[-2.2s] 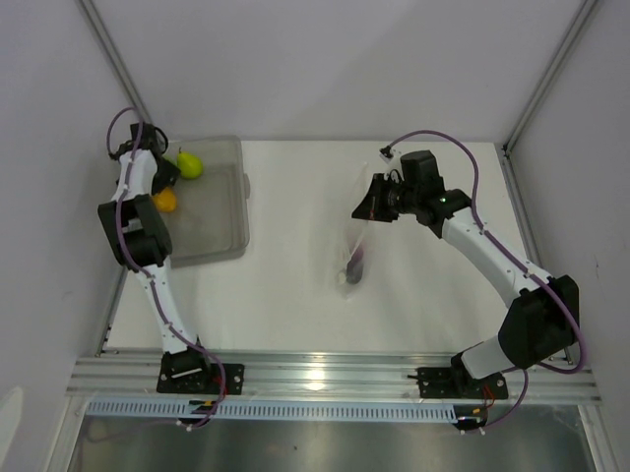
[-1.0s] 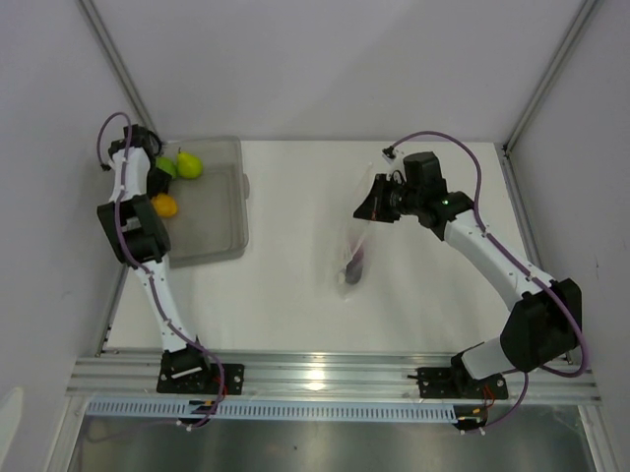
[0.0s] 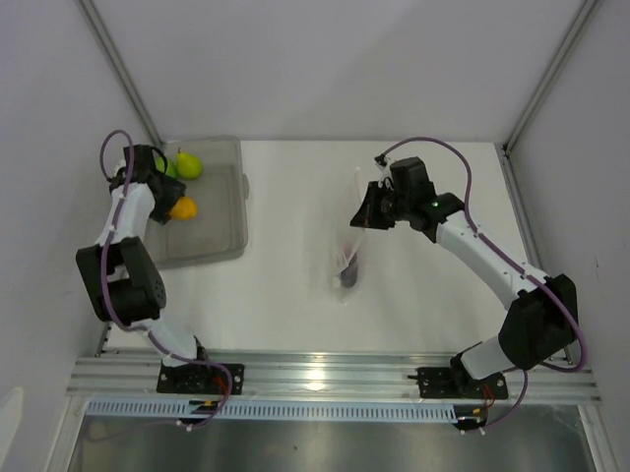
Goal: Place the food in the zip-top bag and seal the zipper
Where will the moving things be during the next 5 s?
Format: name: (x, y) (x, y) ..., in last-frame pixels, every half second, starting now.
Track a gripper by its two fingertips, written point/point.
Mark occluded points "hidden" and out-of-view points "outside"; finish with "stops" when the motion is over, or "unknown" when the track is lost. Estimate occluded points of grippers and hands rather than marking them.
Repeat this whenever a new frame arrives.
orange fruit: (181, 207) (238, 204) (288, 202) (300, 210) (310, 217) (309, 223) (315, 229) (322, 245) (348, 247) (331, 235) (335, 236)
purple eggplant: (348, 268) (348, 267) (348, 267) (350, 268) (353, 269) (359, 272) (367, 273) (357, 252) (356, 263) (347, 250) (347, 253)
clear zip-top bag: (348, 239) (342, 243) (337, 246) (338, 247) (340, 249) (344, 252) (348, 255) (343, 245) (339, 241) (329, 227) (331, 226)
robot's left gripper: (171, 216)/(182, 197) (230, 202)/(243, 188) (282, 198)/(290, 200) (301, 212)/(310, 216) (304, 210)/(318, 216) (300, 217)/(317, 222) (308, 224)/(326, 228) (313, 237)/(332, 243) (279, 203)/(309, 206) (244, 222)/(278, 215) (250, 211)/(279, 206)
robot's right gripper: (351, 223)/(351, 223) (347, 218)/(347, 218) (328, 234)/(328, 234) (322, 234)/(322, 234) (324, 236)/(324, 236) (322, 232)/(322, 232) (332, 236)/(332, 236) (326, 224)/(326, 224) (328, 225)/(328, 225) (344, 198)/(344, 198) (348, 209)/(348, 209)

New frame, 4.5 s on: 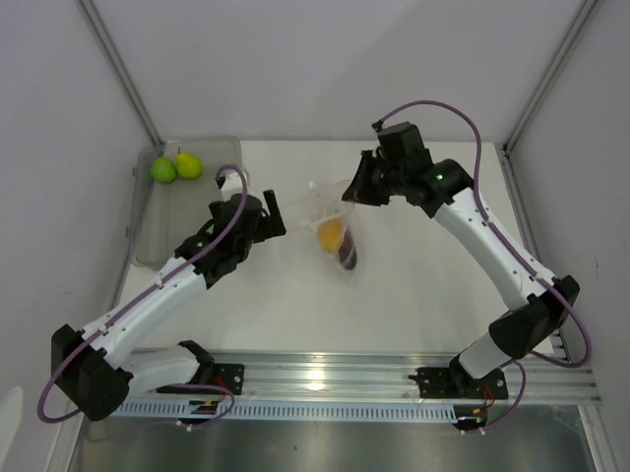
orange fruit: (331, 235) (335, 236) (339, 238) (342, 239) (347, 241) (351, 243) (355, 245) stops
yellow-green pear: (189, 165) (189, 165) (189, 165) (189, 165) (189, 165) (189, 165) (189, 165) (187, 166) (178, 181) (169, 194) (174, 196)
round green fruit: (164, 169) (164, 169) (164, 169) (164, 169) (164, 169) (164, 169) (164, 169) (162, 170) (152, 187) (143, 202) (150, 202)
purple eggplant: (346, 250) (347, 253) (348, 256) (349, 259) (354, 260) (359, 262) (364, 264) stops
clear zip-top bag: (329, 226) (331, 226) (334, 226) (337, 226) (340, 228) (344, 229) stops
clear gray plastic bin: (188, 203) (188, 203) (188, 203) (188, 203) (188, 203) (188, 203) (188, 203) (185, 204) (181, 220) (176, 233) (176, 236)
robot's left gripper: (244, 222)/(278, 215) (250, 211)/(279, 206) (260, 210)/(287, 214) (256, 201)/(281, 203) (231, 220)/(258, 216) (233, 211)/(250, 207) (235, 204)/(252, 201) (240, 210)/(242, 209) (239, 223)/(240, 223) (235, 233)/(236, 232) (235, 242)/(239, 240)
robot's right gripper: (344, 197)/(344, 197) (348, 209)/(348, 209) (353, 206)/(353, 206) (354, 210)/(354, 210) (367, 209)/(367, 209) (366, 213)/(366, 213) (364, 213)/(364, 213) stops

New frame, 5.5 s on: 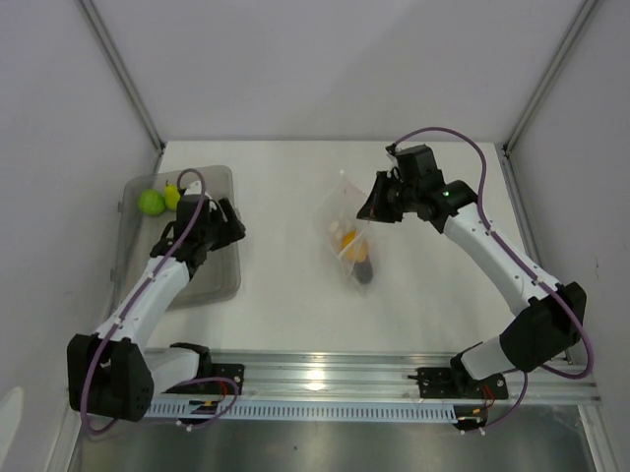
orange fruit: (354, 247) (352, 248) (349, 249) (352, 247) (353, 246) (354, 245) (354, 245) (353, 247) (356, 251) (354, 256) (344, 263)
yellow-green pear: (176, 197) (176, 197) (176, 197) (178, 197) (178, 197) (181, 197) (182, 198) (185, 206) (218, 208) (262, 211) (304, 233)
clear zip-top bag: (345, 231) (343, 233) (341, 235) (342, 234) (342, 234) (341, 232) (341, 232) (340, 234) (345, 242) (346, 248) (338, 251)
robot's left gripper: (220, 236)/(243, 227) (195, 210)/(222, 197) (167, 199)/(194, 188) (157, 182)/(186, 177) (162, 196)/(189, 191) (166, 195)/(192, 192) (171, 197)/(194, 194) (174, 208)/(198, 204) (185, 205)/(209, 196) (252, 200)/(274, 199) (296, 223)/(315, 228)
robot's right gripper: (359, 215)/(359, 215) (358, 216)/(358, 216) (352, 221)/(352, 221) (347, 219)/(347, 219) (344, 216)/(344, 216) (342, 215)/(342, 215) (342, 215)/(342, 215) (342, 218)/(342, 218) (340, 230)/(340, 230) (338, 231)/(338, 231) (333, 234)/(333, 234)

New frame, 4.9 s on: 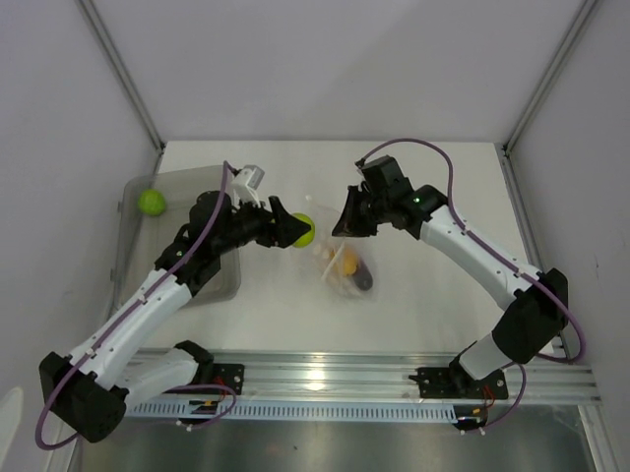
orange fruit: (345, 262) (338, 266) (336, 266) (342, 264) (347, 262) (350, 260) (352, 258) (353, 257) (354, 254) (357, 252) (361, 250)
yellow-green pear: (299, 230) (318, 244) (322, 260) (326, 262) (328, 263) (328, 264) (328, 264) (326, 262) (327, 259) (331, 257) (334, 256)
purple eggplant: (359, 272) (350, 280) (348, 280) (354, 277) (360, 274) (366, 271) (370, 268) (370, 266) (371, 263) (374, 261) (377, 261)
robot's left gripper: (290, 222)/(309, 226) (309, 234)/(328, 239) (304, 230)/(330, 239) (291, 220)/(320, 228) (232, 206)/(266, 202) (185, 195)/(216, 189) (150, 199)/(179, 189) (134, 203)/(164, 196) (131, 191)/(160, 186) (138, 200)/(167, 197) (133, 196)/(161, 194)
robot's right gripper: (334, 233)/(334, 233) (333, 232)/(333, 232) (334, 230)/(334, 230) (337, 228)/(337, 228) (343, 227)/(343, 227) (333, 231)/(333, 231) (324, 232)/(324, 232) (320, 229)/(320, 229) (322, 226)/(322, 226) (327, 224)/(327, 224) (330, 224)/(330, 224)

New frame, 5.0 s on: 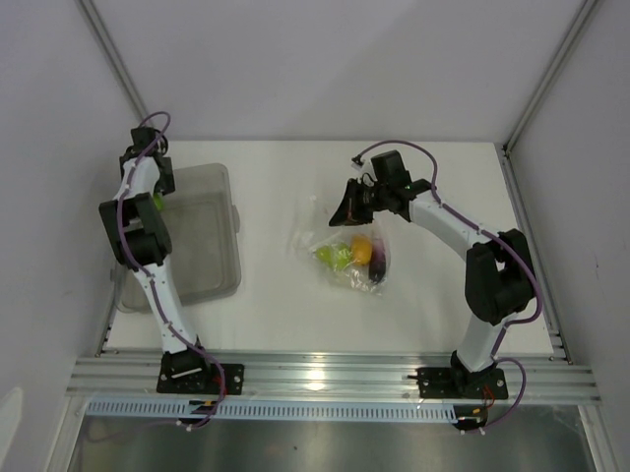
orange fruit: (361, 250) (361, 250) (362, 249) (365, 248) (361, 251) (348, 257) (342, 257) (345, 253) (366, 263) (371, 269) (370, 270)
yellow-green pear: (334, 256) (334, 256) (334, 256) (340, 256) (339, 260) (331, 263) (326, 260) (326, 254) (346, 267) (355, 274) (355, 275)
round green fruit: (151, 200) (153, 200) (163, 200) (194, 184) (266, 195) (305, 220) (323, 233) (336, 236) (356, 245) stops
purple eggplant: (377, 261) (377, 261) (378, 261) (383, 261) (377, 264) (360, 274) (352, 277) (356, 272) (379, 282) (382, 287) (378, 289)
clear zip-top bag: (343, 247) (343, 247) (343, 247) (348, 247) (346, 248) (338, 253) (335, 252) (337, 245) (357, 257) (362, 263) (359, 263)
robot's left gripper: (133, 196)/(161, 195) (138, 206)/(163, 205) (148, 205)/(172, 202) (189, 182)/(213, 176) (264, 189)/(285, 187) (306, 228)/(325, 233) (317, 232)/(338, 237) (282, 208)/(311, 217) (286, 227)/(314, 235) (309, 243)/(327, 249) (323, 252)/(327, 253)
robot's right gripper: (330, 224)/(330, 224) (330, 224)/(330, 224) (331, 223)/(331, 223) (337, 224)/(337, 224) (341, 224)/(341, 224) (341, 228)/(341, 228) (340, 230)/(340, 230) (339, 227)/(339, 227) (366, 224)/(366, 224) (366, 234)/(366, 234) (367, 234)/(367, 234)

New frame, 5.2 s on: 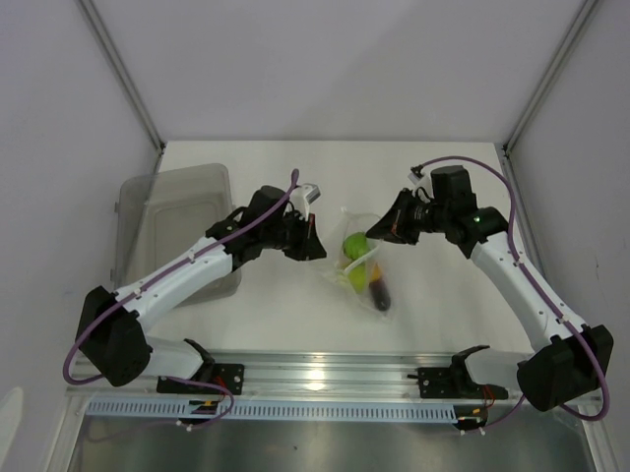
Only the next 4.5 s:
orange fruit: (370, 270) (296, 262) (317, 272) (329, 276) (332, 277) (334, 285) (335, 288) stops
yellow-green pear: (355, 275) (316, 283) (325, 291) (328, 295) (327, 299) (332, 308) (332, 311) stops
round green fruit: (357, 247) (300, 243) (311, 247) (326, 251) (336, 255) (337, 261) (338, 265) stops
purple eggplant: (378, 290) (300, 292) (315, 302) (319, 305) (314, 307) (314, 312) stops
clear zip-top bag: (358, 263) (316, 257) (323, 261) (329, 266) (331, 271) (332, 280) (333, 283) stops
robot's left gripper: (326, 254)/(326, 254) (336, 233)/(336, 233) (315, 241)/(315, 241) (318, 249)/(318, 249) (326, 250)/(326, 250) (326, 263)/(326, 263) (326, 265)/(326, 265) (327, 271)/(327, 271) (328, 265)/(328, 265) (325, 266)/(325, 266)
robot's right gripper: (367, 234)/(367, 234) (342, 226)/(342, 226) (349, 236)/(349, 236) (344, 250)/(344, 250) (350, 266)/(350, 266) (344, 257)/(358, 259) (346, 229)/(372, 233) (373, 210)/(391, 215) (380, 226)/(390, 228) (365, 229)/(379, 230)

